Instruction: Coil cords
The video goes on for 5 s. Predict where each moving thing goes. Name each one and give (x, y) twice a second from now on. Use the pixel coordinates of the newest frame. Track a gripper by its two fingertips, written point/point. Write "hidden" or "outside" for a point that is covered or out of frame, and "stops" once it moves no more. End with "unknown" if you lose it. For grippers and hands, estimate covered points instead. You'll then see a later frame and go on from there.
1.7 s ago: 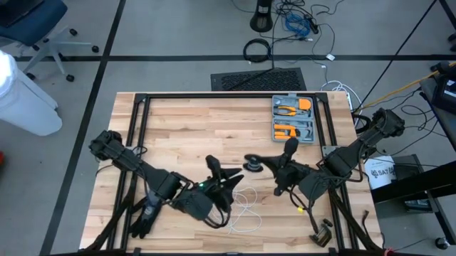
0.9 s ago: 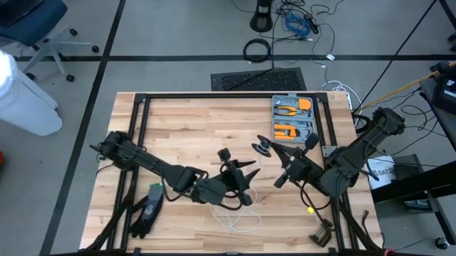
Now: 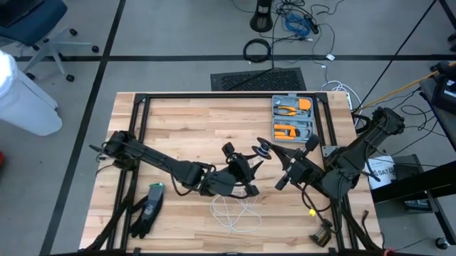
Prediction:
black spool: (262, 150) (263, 151) (262, 153) (269, 169) (277, 170) (280, 163) (276, 153) (271, 163) (277, 171) (291, 179) (299, 196)
short white cord: (259, 158) (260, 158) (253, 163) (250, 170) (259, 173) (270, 173) (274, 177) (259, 177) (251, 176) (262, 182) (284, 199)
robot's left gripper: (259, 154)/(262, 160) (262, 163)/(262, 163) (249, 173)/(249, 173) (227, 163)/(227, 163) (242, 171)/(242, 171) (256, 175)/(256, 175) (271, 198)/(271, 198) (252, 204)/(252, 204) (224, 174)/(224, 174) (223, 175)/(223, 175) (226, 187)/(231, 194)
robot's right gripper: (272, 145)/(272, 145) (272, 145)/(272, 145) (272, 146)/(272, 146) (275, 162)/(275, 162) (286, 164)/(286, 164) (287, 162)/(287, 162) (286, 147)/(286, 147) (281, 154)/(281, 154) (282, 167)/(282, 167) (302, 172)/(302, 172) (311, 184)/(311, 184)

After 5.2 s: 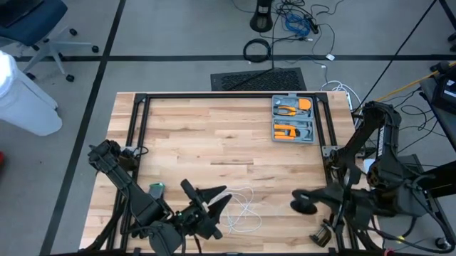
black spool: (303, 203) (309, 238) (291, 222) (284, 213) (277, 207) (270, 203) (264, 198) stops
short white cord: (293, 206) (289, 239) (271, 227) (268, 217) (264, 211) (259, 207) (254, 202) stops
robot's left gripper: (227, 187)/(232, 195) (244, 217)/(245, 228) (247, 227)/(247, 239) (253, 221)/(253, 233) (250, 209)/(251, 219) (252, 213)/(253, 224) (252, 208)/(254, 219) (255, 204)/(256, 214) (250, 199)/(253, 209) (253, 199)/(256, 210) (255, 200)/(258, 210)
robot's right gripper: (310, 194)/(310, 194) (310, 225)/(310, 225) (293, 212)/(293, 212) (288, 203)/(288, 203) (283, 202)/(283, 202) (275, 194)/(275, 194) (267, 189)/(267, 189) stops

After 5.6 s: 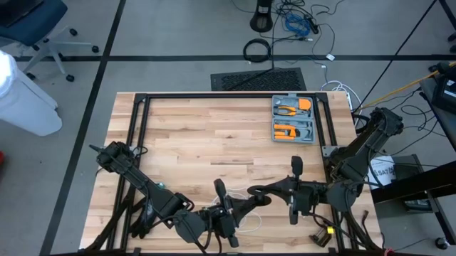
black spool: (259, 196) (256, 194) (237, 200) (221, 195) (217, 194) (218, 195) (217, 207) (223, 209) (230, 209) (238, 211) (244, 228)
short white cord: (252, 200) (251, 199) (240, 206) (223, 204) (220, 203) (221, 203) (228, 198) (236, 204) (245, 212) (252, 220) (254, 226)
robot's left gripper: (256, 202)/(256, 205) (253, 203)/(253, 203) (235, 209)/(235, 209) (216, 204)/(216, 204) (216, 205)/(216, 205) (217, 206)/(217, 206) (215, 218)/(215, 218) (215, 215)/(215, 215) (222, 210)/(222, 210) (235, 217)/(235, 217) (235, 236)/(235, 236)
robot's right gripper: (263, 187)/(263, 187) (265, 184)/(265, 183) (258, 193)/(258, 189) (223, 213)/(222, 206) (219, 207)/(219, 200) (216, 204)/(216, 203) (232, 193)/(232, 193) (251, 208)/(251, 208) (260, 217)/(260, 217) (260, 217)/(260, 217) (256, 210)/(256, 210)

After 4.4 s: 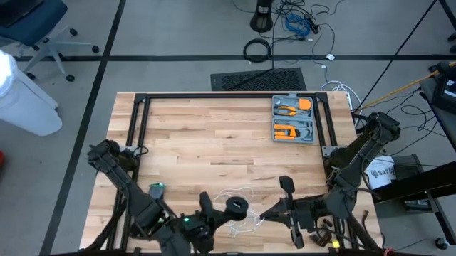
black spool: (237, 208) (243, 224) (248, 240) (252, 243) (254, 245) (255, 247) (257, 240) (259, 227) (257, 236) (254, 245) (251, 253)
short white cord: (252, 219) (255, 225) (253, 228) (254, 229) (253, 231) (252, 233) (252, 230) (253, 224) (255, 226) (258, 228) (257, 232)
robot's left gripper: (233, 215)/(233, 215) (235, 232)/(235, 232) (242, 244)/(242, 244) (244, 253)/(244, 253) outside outside (250, 247)/(250, 247) (252, 233)/(252, 233) (252, 242)/(252, 243) outside outside
robot's right gripper: (260, 217)/(260, 217) (257, 212)/(257, 212) (245, 209)/(245, 209) (241, 206)/(241, 206) (240, 209)/(240, 209) (235, 210)/(235, 210) (236, 213)/(236, 213) (237, 214)/(237, 214) (234, 207)/(234, 207) (235, 207)/(234, 202) (252, 196)/(252, 191)

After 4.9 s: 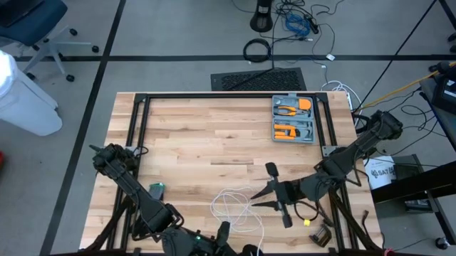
short white cord: (260, 229) (243, 242) (243, 244) (243, 245) (243, 247) (241, 249) (245, 248) (249, 246) (248, 246) (245, 247) (244, 244)
robot's right gripper: (251, 203)/(250, 198) (258, 200)/(258, 196) (261, 235)/(259, 230) (254, 245)/(248, 234) (248, 246)/(243, 238) (243, 239)/(243, 238) (246, 240)/(245, 239) (242, 238)/(236, 230) (234, 243)/(229, 237) (232, 246)/(227, 239) (228, 236)/(227, 236)

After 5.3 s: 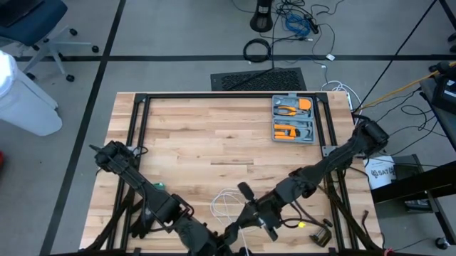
black spool: (244, 254) (247, 220) (250, 178) (252, 176) (254, 193) (255, 202) (250, 196) (244, 184) stops
short white cord: (244, 240) (250, 213) (252, 176) (251, 167) (249, 184) (248, 193) (248, 192) (249, 189) (251, 186) stops
robot's left gripper: outside (240, 225)/(240, 225) (244, 184)/(243, 184) (247, 179)/(247, 179) (246, 196)/(246, 196) (247, 209)/(247, 209) (244, 198)/(244, 198) (240, 189)/(240, 189) (237, 185)/(237, 185) (240, 185)/(240, 185) (237, 190)/(237, 190)
robot's right gripper: (232, 227)/(232, 227) (239, 202)/(239, 202) (250, 170)/(250, 170) (244, 156)/(244, 156) (243, 167)/(243, 167) (239, 176)/(239, 176) (248, 185)/(248, 185) (256, 191)/(256, 191) (260, 187)/(260, 187) (257, 184)/(257, 184) (256, 183)/(256, 182)

